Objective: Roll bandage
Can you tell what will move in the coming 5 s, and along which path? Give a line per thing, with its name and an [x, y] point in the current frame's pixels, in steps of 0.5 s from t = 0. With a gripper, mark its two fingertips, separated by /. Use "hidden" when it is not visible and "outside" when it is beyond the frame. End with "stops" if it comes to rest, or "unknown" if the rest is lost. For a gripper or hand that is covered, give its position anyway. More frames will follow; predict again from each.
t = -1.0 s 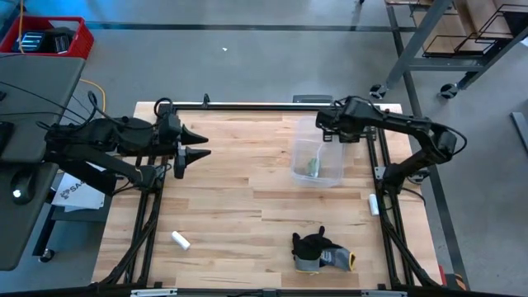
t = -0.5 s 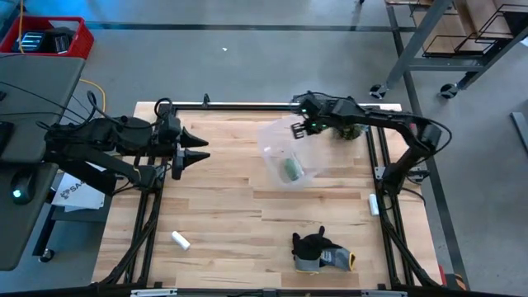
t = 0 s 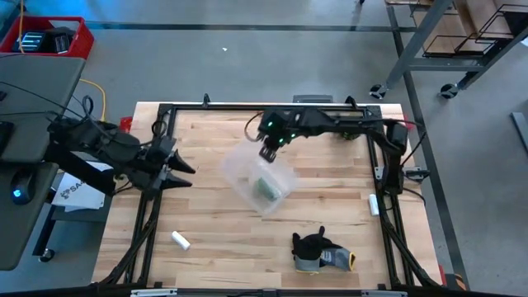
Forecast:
clear plastic container: [259, 177] [252, 187] [248, 192] [246, 189] [246, 184] stops
green bandage roll: [266, 189] [262, 200] [259, 205] [259, 202] [259, 194] [260, 190] stops
robot's left gripper: [196, 171]/[193, 183] [193, 181]/[194, 192] [191, 183]/[191, 195] [207, 190]/[207, 202] [218, 197]/[218, 209] [207, 185]/[207, 196] [203, 163]/[203, 173] [209, 179]/[206, 188] [210, 181]/[207, 191] [213, 171]/[210, 182] [213, 169]/[211, 179]
robot's right gripper: [266, 145]/[266, 145] [271, 156]/[271, 156] [296, 215]/[296, 215] [286, 204]/[286, 204] [290, 183]/[290, 183] [303, 190]/[303, 190] [303, 183]/[303, 183] [306, 167]/[306, 167] [313, 157]/[313, 157] [318, 161]/[318, 161] [302, 176]/[302, 176]

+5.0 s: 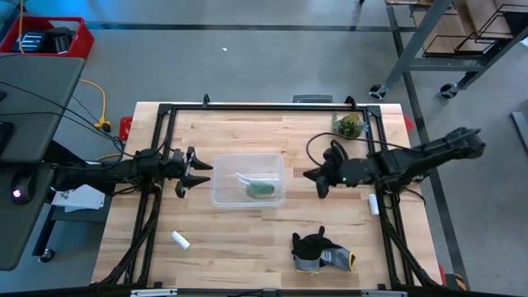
robot's right gripper: [302, 176]/[302, 176] [312, 164]/[312, 164] [316, 180]/[316, 180] [324, 175]/[324, 175] [330, 164]/[330, 164] stops

